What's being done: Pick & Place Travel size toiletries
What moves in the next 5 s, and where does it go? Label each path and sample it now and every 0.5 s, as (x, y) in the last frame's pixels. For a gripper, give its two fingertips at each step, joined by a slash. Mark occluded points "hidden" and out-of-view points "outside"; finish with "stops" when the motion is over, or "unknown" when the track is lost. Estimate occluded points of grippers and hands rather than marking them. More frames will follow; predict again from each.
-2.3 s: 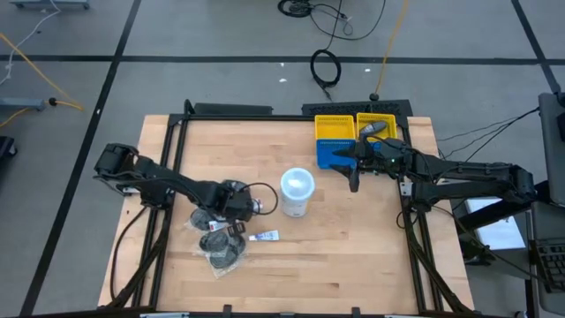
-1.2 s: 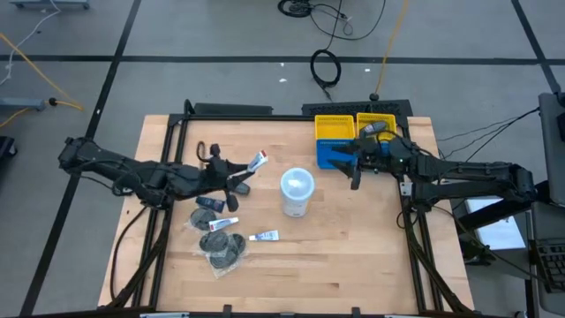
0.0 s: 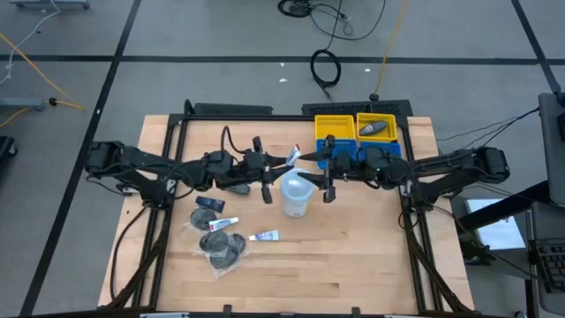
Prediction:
white toothpaste tube with red cap: (294, 156) (295, 159) (295, 161) (299, 153) (304, 137) (318, 118) (334, 111) (340, 110) (343, 110) (344, 114) (344, 118)
robot's left gripper: (294, 162)/(294, 165) (295, 165)/(295, 168) (295, 165)/(295, 169) (291, 161)/(293, 166) (274, 159)/(276, 164) (268, 174)/(269, 179) (265, 178)/(266, 183) stops
robot's right gripper: (298, 172)/(298, 158) (287, 171)/(288, 156) (288, 165)/(288, 163) (288, 162)/(288, 161) (295, 141)/(296, 139) (313, 122)/(314, 121) (331, 115)/(332, 114) (337, 116)/(338, 115) (339, 114)/(341, 113) stops

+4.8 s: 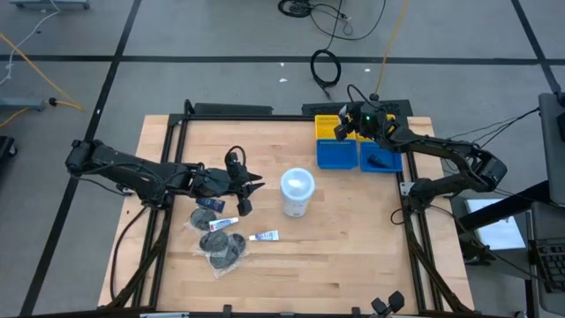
white toothpaste tube with red cap: (344, 118) hidden hidden hidden (334, 130) stops
white tube with purple label: (265, 236) (265, 236) (265, 236) (265, 236) (265, 236) (266, 237) (269, 239) (270, 239) (270, 239) (269, 238) (269, 223)
robot's left gripper: (264, 178)/(265, 183) (264, 178)/(265, 183) (261, 182)/(263, 187) (259, 196)/(261, 200) (256, 216)/(258, 229) (254, 225)/(255, 238) (255, 229)/(256, 242) (258, 231)/(259, 243) (259, 235)/(259, 241) (257, 237)/(257, 241) (264, 225)/(264, 230)
robot's right gripper: (338, 114)/(344, 111) (337, 115)/(345, 110) (335, 117)/(342, 112) (323, 125)/(329, 119) (317, 133)/(322, 125) (319, 142)/(323, 132) stops

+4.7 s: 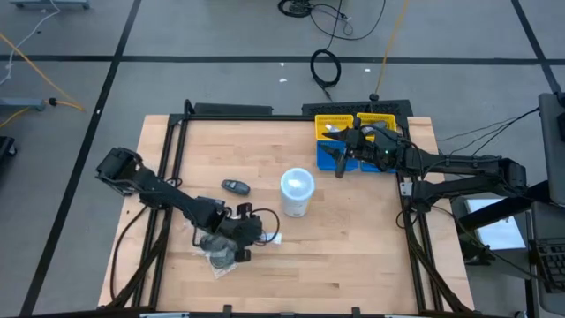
white tube with purple label: (267, 238) (270, 214) (276, 181) (288, 170) (298, 167) (300, 167) (300, 168) (301, 166) (306, 154) (315, 133) (331, 116)
robot's left gripper: (261, 236)/(261, 239) (267, 215)/(266, 219) (273, 178)/(274, 182) (286, 169)/(286, 174) (295, 167)/(296, 172) (297, 167)/(298, 172) (299, 168)/(300, 173) (298, 164)/(300, 172) (288, 156)/(292, 169) (273, 164)/(276, 176) (267, 172)/(270, 183)
robot's right gripper: (319, 144)/(322, 134) (318, 146)/(321, 137) (318, 163)/(317, 152) (307, 172)/(307, 160) (300, 174)/(300, 162) (301, 173)/(301, 161) (301, 171)/(301, 164) (302, 170)/(301, 163) (303, 158)/(303, 152) (307, 133)/(309, 129) (325, 115)/(329, 112)

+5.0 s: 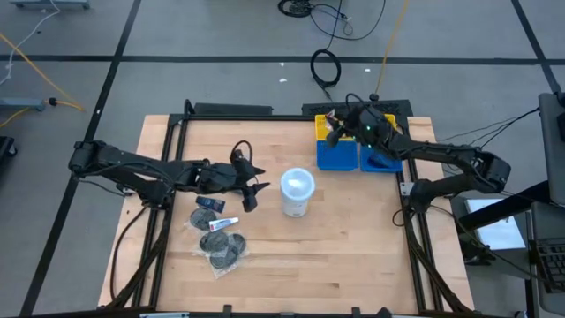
white tube with purple label: (331, 116) (336, 116) (337, 118) (336, 119) (329, 127) stops
robot's left gripper: (267, 172)/(270, 183) (263, 174)/(267, 185) (259, 175)/(263, 185) (251, 172)/(257, 181) (251, 172)/(256, 181) (238, 189)/(243, 198) (230, 209)/(234, 219) (227, 216)/(230, 226) (227, 215)/(229, 225) (228, 218)/(228, 219) (238, 208)/(238, 208)
robot's right gripper: (325, 115)/(329, 112) (334, 111)/(338, 108) (332, 118)/(336, 115) (332, 118)/(336, 115) (330, 120)/(338, 113) (329, 120)/(338, 113) (326, 121)/(335, 113) (324, 117)/(333, 109) (319, 122)/(327, 113) (315, 129)/(322, 119) (314, 133)/(320, 122)

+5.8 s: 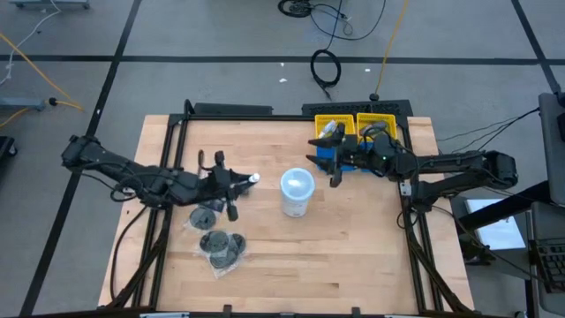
white and blue toothpaste tube: (252, 180) (273, 172) (292, 166) (301, 166) (302, 165) (302, 165) (303, 159) (308, 142) (325, 122) (335, 117) (337, 118)
robot's left gripper: (259, 178)/(260, 180) (281, 168)/(281, 170) (298, 165)/(298, 168) (306, 165)/(306, 167) (306, 165)/(306, 167) (306, 165)/(306, 167) (302, 156)/(304, 167) (286, 151)/(291, 165) (274, 163)/(279, 176) (262, 171)/(268, 184) (247, 177)/(254, 188)
robot's right gripper: (307, 155)/(309, 142) (308, 162)/(308, 148) (306, 169)/(306, 155) (301, 170)/(301, 158) (300, 166)/(300, 162) (301, 165)/(301, 162) (302, 158)/(302, 155) (306, 136)/(306, 133) (321, 114)/(323, 112) (332, 110)/(334, 108) (333, 113)/(335, 111)

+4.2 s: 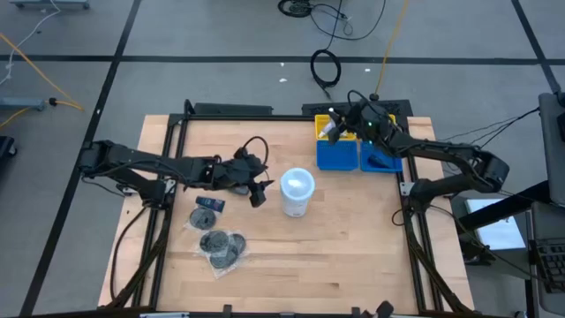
white and blue toothpaste tube: (332, 117) (337, 117) (336, 119) (329, 125) (324, 128) stops
robot's left gripper: (269, 168)/(274, 180) (256, 174)/(262, 186) (246, 178)/(253, 190) (240, 179)/(247, 190) (234, 175)/(242, 185) (232, 175)/(236, 186) (234, 179)/(234, 191) (237, 184)/(235, 196) (238, 188)/(237, 198) (239, 180)/(240, 189) (244, 160)/(248, 170)
robot's right gripper: (328, 110)/(330, 108) (333, 111)/(335, 109) (333, 113)/(336, 111) (331, 116)/(337, 111) (325, 121)/(332, 114) (322, 120)/(328, 113) (320, 122)/(326, 114) (319, 123)/(325, 115) (317, 126)/(323, 118) (316, 124)/(322, 115) (315, 121)/(321, 113)

